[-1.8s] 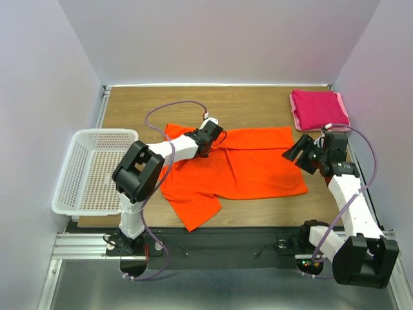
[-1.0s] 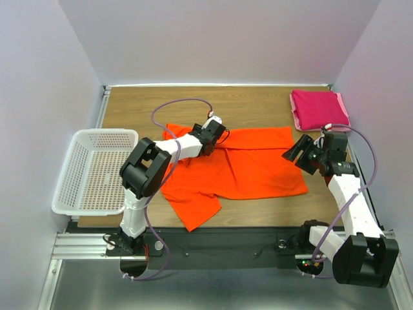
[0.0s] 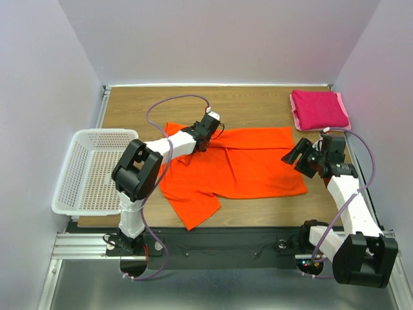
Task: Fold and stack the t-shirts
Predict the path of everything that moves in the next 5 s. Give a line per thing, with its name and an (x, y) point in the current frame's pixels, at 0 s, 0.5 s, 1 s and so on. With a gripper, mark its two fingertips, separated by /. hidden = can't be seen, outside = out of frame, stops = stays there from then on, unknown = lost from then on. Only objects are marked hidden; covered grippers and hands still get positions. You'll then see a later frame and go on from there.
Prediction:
robot's left gripper: (193, 142)/(199, 145) (193, 144)/(197, 145) (191, 147)/(195, 149) (193, 149)/(193, 149) (194, 149)/(194, 149) (199, 153)/(199, 153) (206, 156)/(206, 156) (198, 157)/(211, 159) (172, 160)/(180, 158) (176, 162)/(182, 160) (178, 164)/(181, 163)

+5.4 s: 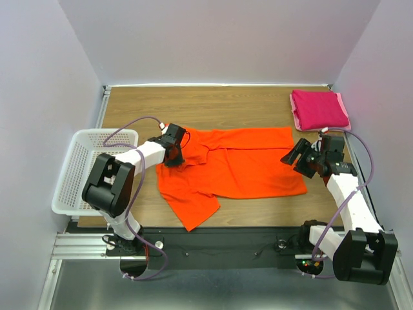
robot's left gripper: (177, 164)/(177, 164) (171, 167)/(175, 167) (164, 133)/(169, 131) (166, 137)/(168, 136) (160, 136)/(162, 135) (156, 137)/(164, 134) (161, 125)/(164, 124) (162, 131)/(164, 131) (159, 129)/(161, 129) (158, 124)/(169, 120) (165, 166)/(175, 163)
robot's right gripper: (281, 159)/(292, 167) (281, 159)/(292, 167) (286, 134)/(292, 138) (282, 132)/(284, 134) (285, 132)/(287, 133) (288, 131)/(291, 132) (288, 118)/(289, 119) (287, 126)/(287, 127) (290, 125)/(290, 125) (277, 114)/(281, 116) (216, 136)/(220, 137)

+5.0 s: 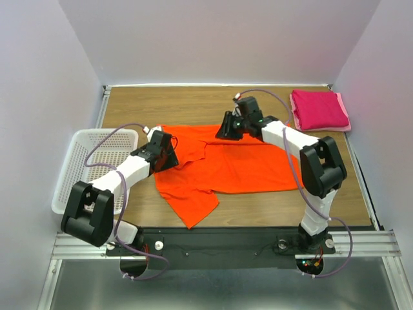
robot's left gripper: (165, 166)/(175, 163) (168, 167)/(177, 164) (170, 167)/(179, 164) (171, 168)/(179, 165) (174, 166)/(177, 165) (177, 165)/(177, 165) (176, 165)/(176, 165) (173, 161)/(173, 161) (172, 161)/(172, 161) (174, 165)/(174, 165) (165, 158)/(176, 156)
robot's right gripper: (216, 136)/(220, 137) (204, 152)/(207, 153) (201, 156)/(204, 157) (201, 156)/(204, 157) (201, 152)/(205, 153) (200, 155)/(203, 156) (201, 157)/(201, 157) (203, 157)/(203, 157) (202, 151)/(202, 151) (205, 155)/(205, 155) (205, 154)/(210, 155)

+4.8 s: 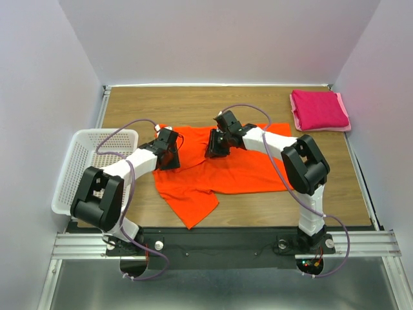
orange t-shirt: (225, 165) (225, 165) (224, 165) (225, 156) (226, 150) stops
robot's left gripper: (170, 167)/(177, 166) (162, 133)/(170, 131) (161, 133)/(167, 132) (158, 128)/(164, 126) (160, 120)/(171, 115) (157, 136)/(171, 131) (153, 168)/(163, 164) (156, 175)/(163, 172) (160, 174)/(160, 174) stops
robot's right gripper: (204, 157)/(208, 157) (221, 140)/(226, 141) (265, 125)/(270, 127) (275, 125)/(280, 127) (276, 117)/(286, 122) (285, 134)/(301, 143) (288, 159)/(304, 168) (291, 162)/(306, 170) (294, 170)/(305, 176) (296, 166)/(305, 171) (297, 163)/(305, 168)

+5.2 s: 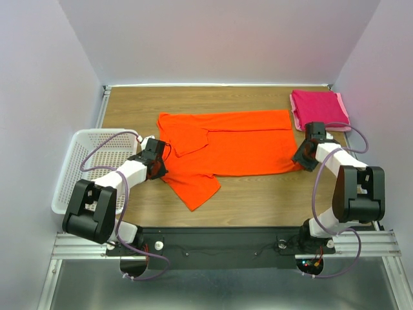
orange t-shirt: (226, 150) (226, 151) (226, 151) (225, 147) (224, 142) stops
robot's left gripper: (160, 174)/(160, 174) (160, 174)/(160, 174) (156, 171)/(156, 171) (157, 157)/(157, 157) (156, 148)/(156, 148) (158, 148)/(158, 148) (157, 144)/(157, 144) (156, 143)/(162, 141) (160, 154)/(174, 149) (170, 181)/(182, 178) (177, 179)/(182, 178)
robot's right gripper: (297, 163)/(305, 168) (300, 169)/(305, 172) (305, 169)/(305, 169) (304, 153)/(304, 153) (302, 143)/(302, 143) (299, 148)/(299, 148) (299, 144)/(299, 144) (295, 145)/(299, 147) (258, 134)/(267, 137) (218, 161)/(221, 162) (207, 167)/(211, 168)

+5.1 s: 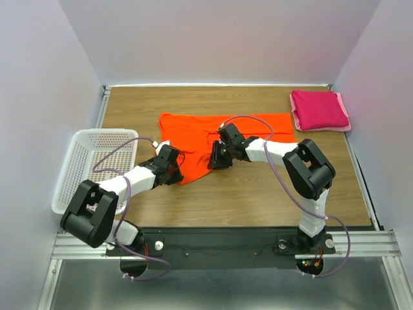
robot's left gripper: (179, 179)/(181, 178) (178, 167)/(178, 167) (179, 132)/(179, 132) (182, 112)/(182, 112) (185, 117)/(185, 117) (182, 115)/(194, 117) (165, 115)/(169, 114) (164, 144)/(164, 144) (160, 151)/(160, 151) (160, 150)/(160, 150) (153, 148)/(165, 144)
robot's right gripper: (207, 168)/(210, 169) (204, 158)/(204, 158) (208, 129)/(208, 129) (206, 129)/(206, 129) (209, 127)/(209, 127) (209, 127)/(219, 130) (208, 124)/(222, 121) (196, 129)/(209, 121) (203, 129)/(216, 121) (231, 117)/(246, 114) (258, 124)/(274, 126)

